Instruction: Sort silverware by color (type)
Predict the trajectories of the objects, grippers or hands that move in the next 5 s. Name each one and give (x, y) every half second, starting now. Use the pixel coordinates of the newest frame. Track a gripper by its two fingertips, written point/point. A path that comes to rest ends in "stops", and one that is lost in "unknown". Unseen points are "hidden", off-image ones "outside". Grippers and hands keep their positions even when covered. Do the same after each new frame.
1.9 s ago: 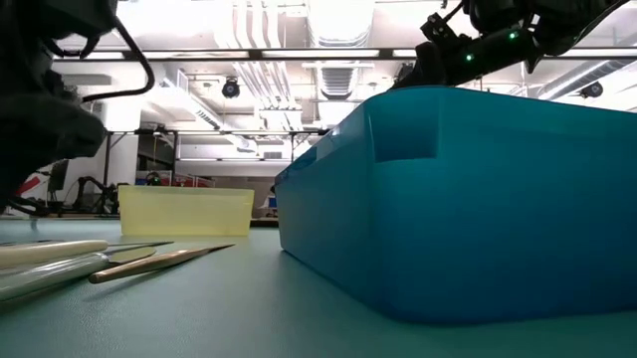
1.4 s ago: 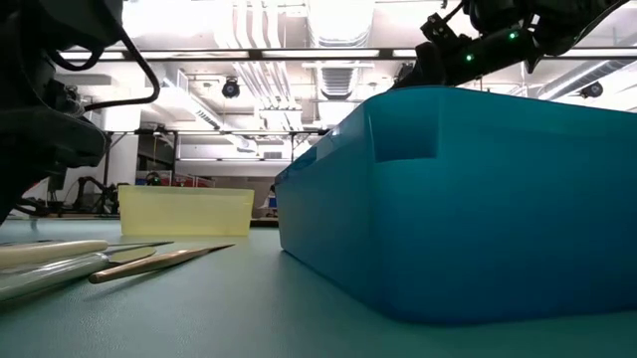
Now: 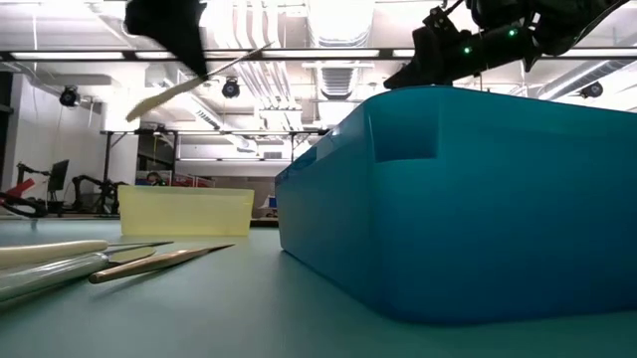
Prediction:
cream-handled knife: (193, 84) (296, 70) (313, 56) (330, 43) (345, 33) (349, 38) (352, 42) (354, 40) (359, 41) (370, 48) (400, 54)
robot's left gripper: (209, 78)/(209, 78) (312, 48)/(312, 47) outside outside outside (351, 4)/(351, 3) (351, 4)/(351, 3) (351, 7)/(350, 3) (322, 10)/outside (267, 7)/(266, 3) (239, 7)/(241, 5)
robot's right gripper: (383, 86)/(383, 86) (381, 80)/(381, 80) (380, 24)/(380, 25) outside outside outside outside outside outside (319, 20)/(321, 27) (334, 52)/(340, 60)

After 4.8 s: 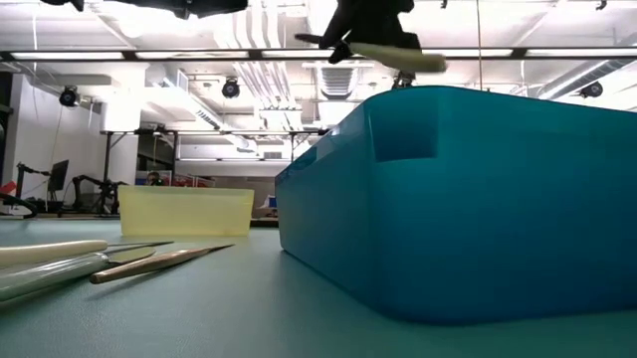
cream-handled knife: (376, 53) (435, 56) (494, 59) (515, 78) (522, 109) hidden hidden hidden hidden hidden hidden
robot's left gripper: (245, 7)/(246, 5) (233, 7)/(234, 4) outside outside stops
robot's right gripper: (329, 47)/(333, 54) (367, 69)/(376, 76) (402, 121)/(413, 126) (410, 139)/(421, 142) (429, 163)/(439, 164) (444, 185)/(455, 186) (438, 185)/(454, 186) (412, 147)/(423, 150) (388, 177)/(388, 177) (385, 178)/(385, 179) (404, 143)/(405, 144)

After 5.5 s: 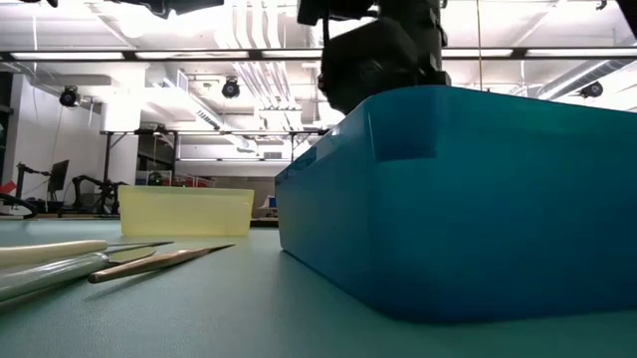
robot's right gripper: (410, 180)/(411, 181) (423, 181)/(423, 182) (393, 181)/(393, 181) (372, 198)/(372, 198) (378, 204)/(377, 205) (365, 179)/(364, 180) (377, 203)/(377, 203) (397, 223)/(396, 223) (378, 201)/(377, 201) (408, 227)/(407, 227) (407, 225)/(407, 226)

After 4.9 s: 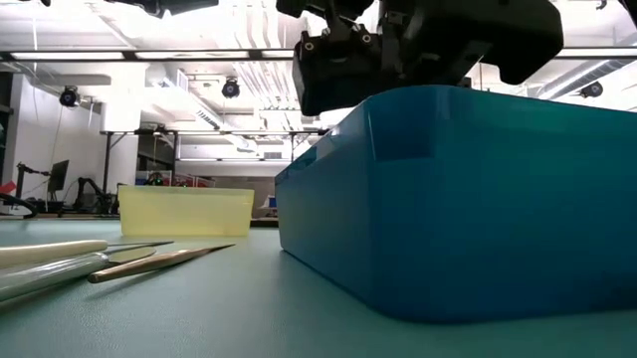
robot's right gripper: (409, 225)/(409, 226) (424, 206)/(423, 207) (435, 222)/(434, 223) (419, 234)/(418, 235) (418, 223)/(418, 224) (441, 234)/(441, 234) (426, 236)/(426, 236) (399, 243)/(399, 243) (381, 241)/(381, 241) (384, 231)/(384, 231) (348, 218)/(348, 218)

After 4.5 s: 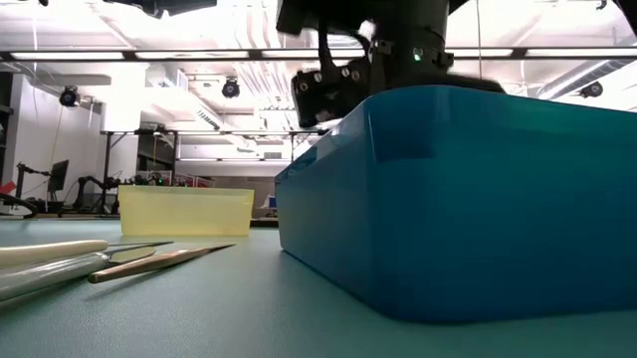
robot's left gripper: (216, 4)/outside (216, 4)/outside (216, 4)/(215, 0) (216, 4)/outside (216, 5)/(215, 0) (216, 5)/(215, 0) (215, 6)/(216, 2) (216, 6)/(216, 2) (216, 6)/(216, 2) (222, 23)/(222, 14) (240, 61)/(244, 46)
robot's right gripper: (384, 231)/(384, 231) (348, 218)/(348, 218) (356, 232)/(356, 232) (367, 231)/(367, 231) (363, 247)/(363, 247) (393, 222)/(392, 222) (373, 245)/(372, 245) (353, 239)/(352, 238) (352, 166)/(352, 166) (359, 114)/(359, 114) (379, 103)/(379, 102)

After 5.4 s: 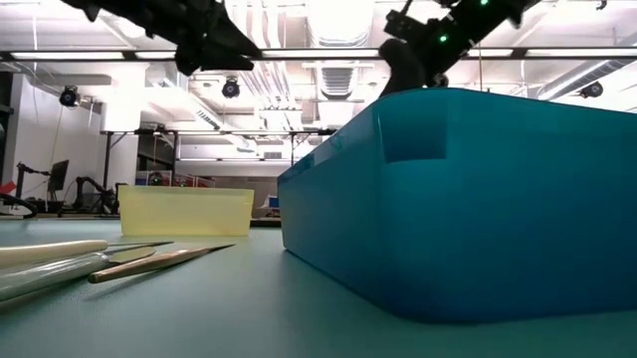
robot's left gripper: (253, 67)/(259, 57) (250, 85)/(257, 85) (237, 89)/(244, 94) (222, 94)/(230, 100) stops
robot's right gripper: (374, 109)/(375, 109) (332, 122)/(333, 122) (316, 149)/(317, 149) (309, 208)/(310, 208) (307, 219)/(308, 219) (314, 221)/(322, 223) (312, 234)/(325, 236) (315, 236)/(318, 236) (313, 227)/(317, 228) (311, 214)/(312, 215) (308, 217)/(316, 218)

